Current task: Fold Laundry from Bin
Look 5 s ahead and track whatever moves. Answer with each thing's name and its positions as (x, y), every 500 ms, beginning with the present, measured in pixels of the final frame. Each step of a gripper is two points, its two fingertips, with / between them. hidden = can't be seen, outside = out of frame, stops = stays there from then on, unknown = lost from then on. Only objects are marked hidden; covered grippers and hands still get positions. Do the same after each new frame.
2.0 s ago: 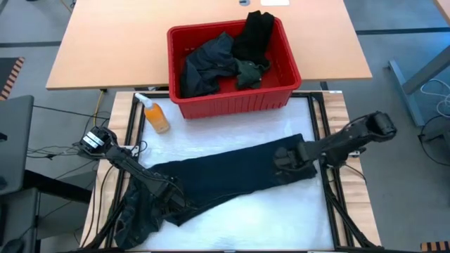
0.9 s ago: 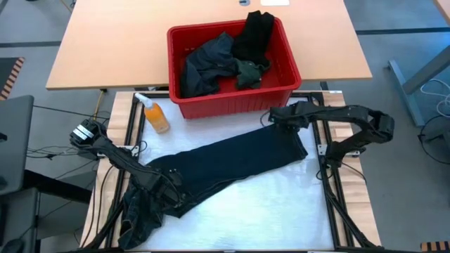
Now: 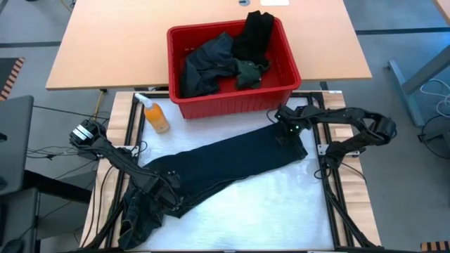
dark blue jeans: (202, 176) (204, 175) (204, 175) (204, 173) (204, 172) (205, 174) (212, 169) (226, 163) (238, 159) (250, 154) (252, 154)
robot's left gripper: (164, 186)/(166, 192) (164, 186)/(166, 192) (164, 187)/(166, 193) (163, 188)/(165, 194) (163, 189)/(164, 195) (162, 189)/(164, 195) (174, 187)/(176, 194) (190, 182)/(191, 188) (228, 164)/(229, 170) (257, 156)/(258, 162) (283, 149)/(284, 154)
robot's right gripper: (288, 137)/(288, 137) (289, 133)/(290, 132) (289, 132)/(298, 126) (287, 132)/(297, 125) (284, 132)/(293, 128) (286, 133)/(287, 132) (305, 111)/(306, 110) (319, 96)/(319, 94) (322, 82)/(323, 81) (322, 77)/(324, 76) (309, 79)/(310, 78)

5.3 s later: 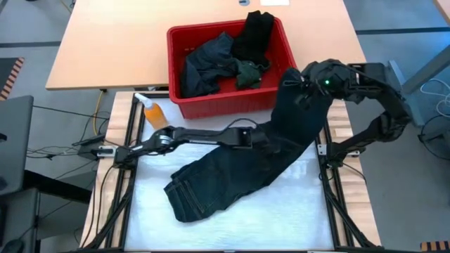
dark blue jeans: (250, 156) (246, 160) (227, 173) (223, 176) (221, 178) stops
robot's left gripper: (274, 146)/(274, 152) (211, 148)/(211, 156) (173, 139)/(176, 147) (172, 142)/(174, 149) (173, 148)/(174, 155) (191, 166)/(192, 173) (205, 172)/(205, 179) (210, 162)/(211, 169) (200, 184)/(199, 190) (184, 205)/(184, 213) (166, 183)/(169, 188)
robot's right gripper: (297, 87)/(298, 85) (278, 104)/(279, 102) (213, 153)/(214, 151) (183, 192)/(186, 186) (211, 176)/(215, 165) (246, 168)/(253, 157) (236, 168)/(243, 159) (239, 167)/(246, 158) (239, 166)/(246, 158) (239, 164)/(246, 156) (237, 167)/(243, 158)

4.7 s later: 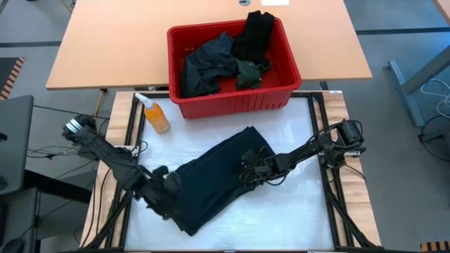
robot's left gripper: (178, 191)/(180, 198) (167, 175)/(171, 181) (164, 184)/(170, 190) (166, 197)/(170, 204) (171, 205)/(172, 208) (184, 193)/(184, 193) (181, 178)/(181, 179) (172, 186)/(173, 188) (150, 178)/(154, 184) (217, 178)/(217, 187) (224, 195)/(225, 203)
robot's right gripper: (238, 165)/(245, 157) (237, 168)/(243, 159) (237, 168)/(243, 159) (237, 169)/(242, 159) (237, 168)/(243, 159) (241, 166)/(247, 156) (247, 173)/(253, 163) (249, 165)/(256, 156) (244, 169)/(250, 160) (247, 169)/(254, 161) (256, 162)/(263, 154)

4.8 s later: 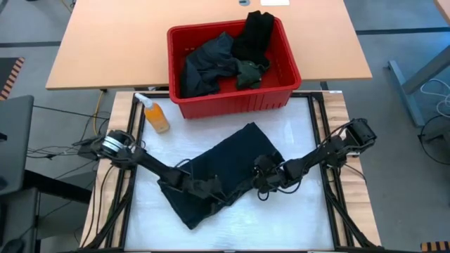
dark blue jeans: (221, 176) (220, 179) (219, 182) (215, 184) (218, 183) (236, 173) (239, 171) (238, 172) (241, 169) (247, 162) (242, 164)
robot's left gripper: (225, 195)/(225, 202) (219, 201)/(219, 208) (216, 205)/(216, 213) (215, 205)/(214, 213) (224, 182)/(224, 190) (247, 174)/(248, 181) (259, 159)/(260, 167) (242, 166)/(241, 174) (243, 164)/(245, 171) (262, 151)/(263, 158) (245, 163)/(245, 172)
robot's right gripper: (250, 166)/(257, 158) (258, 156)/(267, 148) (264, 151)/(273, 146) (265, 157)/(270, 154) (266, 153)/(266, 153) (271, 136)/(272, 135) (253, 147)/(253, 147) (258, 139)/(258, 138) (251, 142)/(251, 141) (256, 137)/(256, 136) (259, 140)/(260, 139)

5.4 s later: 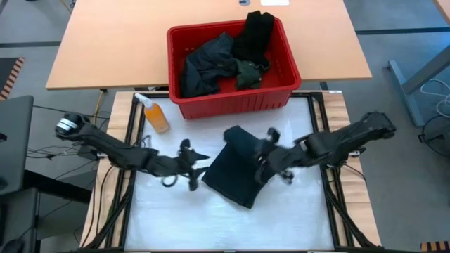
dark blue jeans: (239, 166) (240, 168) (235, 171) (235, 175) (234, 179) (235, 186) (236, 188) (249, 178) (269, 160) (274, 151) (274, 152)
robot's left gripper: (210, 158)/(212, 167) (210, 162)/(211, 170) (218, 165)/(221, 172) (218, 173)/(219, 180) (215, 180)/(215, 187) (216, 172)/(218, 179) (220, 175)/(221, 182) (221, 171)/(222, 179) stops
robot's right gripper: (246, 154)/(246, 153) (223, 181)/(223, 181) (217, 196)/(217, 193) (223, 175)/(225, 171) (226, 193)/(226, 193) (232, 199)/(232, 199) (227, 196)/(227, 195) (240, 188)/(240, 187) (264, 160)/(264, 159) (258, 154)/(258, 153) (249, 160)/(249, 160)

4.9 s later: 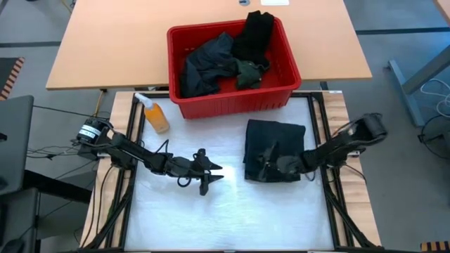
grey-blue garment: (208, 65) (208, 65) (208, 65) (208, 65) (208, 65) (208, 65) (208, 65) (208, 65) (208, 66) (215, 77) (228, 98)
robot's left gripper: (223, 168)/(224, 176) (222, 172)/(222, 179) (221, 173)/(222, 180) (220, 173)/(221, 180) (221, 171)/(222, 178) (219, 180)/(220, 187) (219, 181)/(219, 189) (218, 178)/(218, 186) (217, 173)/(217, 181) stops
robot's right gripper: (250, 155)/(250, 155) (248, 170)/(248, 170) (250, 149)/(251, 148) (248, 142)/(248, 142) (245, 141)/(245, 140) (253, 134)/(253, 134) (246, 99)/(246, 98) (224, 49)/(228, 47) (218, 52)/(228, 47) (215, 54)/(215, 54) (218, 19)/(218, 19)

